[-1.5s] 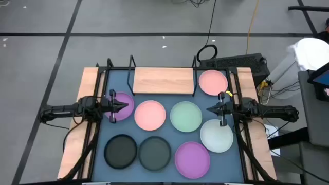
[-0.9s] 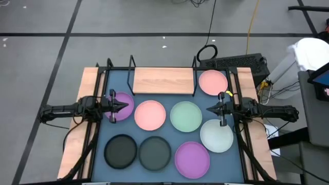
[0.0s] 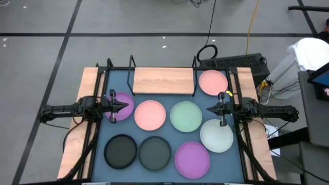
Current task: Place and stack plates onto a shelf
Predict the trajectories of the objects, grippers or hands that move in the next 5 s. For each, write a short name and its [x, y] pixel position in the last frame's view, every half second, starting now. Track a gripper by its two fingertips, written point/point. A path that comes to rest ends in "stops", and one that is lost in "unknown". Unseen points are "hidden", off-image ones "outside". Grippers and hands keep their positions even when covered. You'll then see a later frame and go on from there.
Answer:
robot's right gripper: [206, 110]/[206, 110] [206, 110]/[206, 110] [206, 110]/[206, 110] [206, 110]/[206, 110] [206, 110]/[206, 110] [206, 110]/[206, 110] [206, 110]/[206, 110] [207, 108]/[207, 108] [210, 102]/[210, 102] [205, 96]/[205, 96] [205, 86]/[205, 86]

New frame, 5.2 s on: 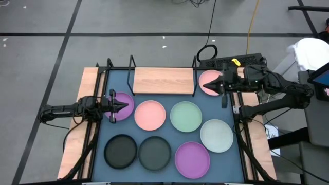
robot's left gripper: [129, 105]/[129, 105] [127, 102]/[127, 103] [125, 97]/[125, 97] [125, 88]/[125, 88] [134, 92]/[135, 92] [141, 99]/[141, 99] [145, 103]/[145, 103] stops
robot's right gripper: [203, 85]/[203, 85] [199, 98]/[199, 98] [198, 105]/[198, 105] [198, 106]/[198, 106] [202, 109]/[202, 109] [203, 112]/[203, 112] [205, 113]/[205, 113] [205, 119]/[205, 119] [202, 116]/[203, 116] [198, 116]/[202, 116] [198, 115]/[200, 115]

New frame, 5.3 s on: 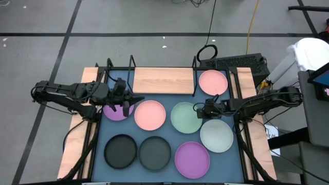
light green plate: [186, 118] [179, 112] [173, 99] [173, 92] [173, 84] [173, 77] stops
robot's left gripper: [145, 97]/[145, 97] [144, 93]/[144, 93] [142, 82]/[145, 84] [143, 79]/[146, 79] [147, 79]/[150, 78] [144, 67]/[149, 67] [153, 70]/[159, 72] [156, 67]/[163, 69] [158, 68]/[162, 69] [159, 71]/[161, 72] [161, 70]/[161, 70]
robot's right gripper: [199, 117]/[199, 117] [191, 113]/[191, 113] [185, 103]/[185, 103] [184, 93]/[184, 93] [183, 89]/[183, 89] [187, 83]/[187, 83] [186, 85]/[186, 85] [187, 83]/[187, 83] [188, 82]/[188, 82] [188, 82]/[188, 82] [186, 79]/[188, 80]

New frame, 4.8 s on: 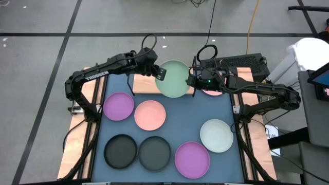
light green plate: [173, 79] [170, 78] [161, 68] [157, 70] [153, 71] [152, 73] [152, 74] [153, 75] stops
robot's left gripper: [161, 70]/[161, 71] [157, 69]/[157, 69] [149, 59]/[149, 59] [144, 57]/[144, 57] [146, 60]/[146, 61] [144, 61]/[145, 62] [144, 61]/[144, 62] [146, 67]/[146, 67] [144, 66]/[145, 67] [147, 67]/[150, 69] [165, 78]/[167, 81]
robot's right gripper: [186, 80]/[187, 80] [188, 76]/[193, 79] [193, 68]/[197, 70] [196, 64]/[199, 64] [194, 61]/[198, 60] [196, 58]/[201, 57] [196, 58]/[201, 56] stops

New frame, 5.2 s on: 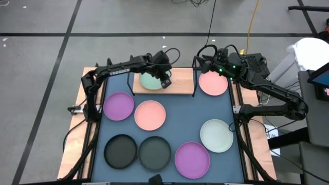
light green plate: [154, 77] [154, 77] [154, 77] [153, 77] [150, 77] [146, 77] stops
robot's left gripper: [168, 75]/[169, 78] [170, 69]/[171, 70] [178, 76]/[178, 76] [176, 76]/[176, 76] [169, 76]/[169, 76] [165, 78]/[165, 78] [170, 70]/[170, 70] [167, 66]/[167, 66] [164, 65]/[164, 65] [158, 72]/[158, 72] [153, 79]/[153, 80]
robot's right gripper: [197, 56]/[202, 55] [199, 55]/[204, 53] [204, 53]/[207, 52] [203, 54]/[207, 53] [203, 54]/[207, 53] [203, 54]/[207, 53] [202, 61]/[207, 61] [206, 72]/[212, 73] [212, 82]/[219, 81] [208, 89]/[214, 84] [203, 91]/[206, 84]

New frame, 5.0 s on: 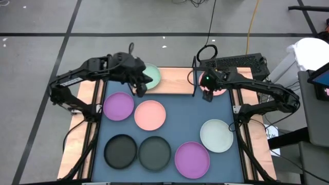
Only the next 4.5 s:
pink plate: [213, 83] [213, 83] [213, 83] [213, 83] [213, 83] [214, 82] [216, 79] [218, 77] [219, 65] [207, 59]
robot's left gripper: [153, 79]/[153, 80] [145, 73]/[146, 73] [145, 71]/[145, 72] [145, 72]/[145, 73] [145, 73]/[145, 73] stops
robot's right gripper: [203, 91]/[206, 84] [207, 98]/[209, 91] [208, 98]/[210, 92] [208, 99]/[209, 94] [208, 96]/[208, 94] [209, 95]/[209, 95] [211, 93]/[211, 93] [211, 87]/[211, 87] [211, 78]/[211, 78] [203, 74]/[203, 74]

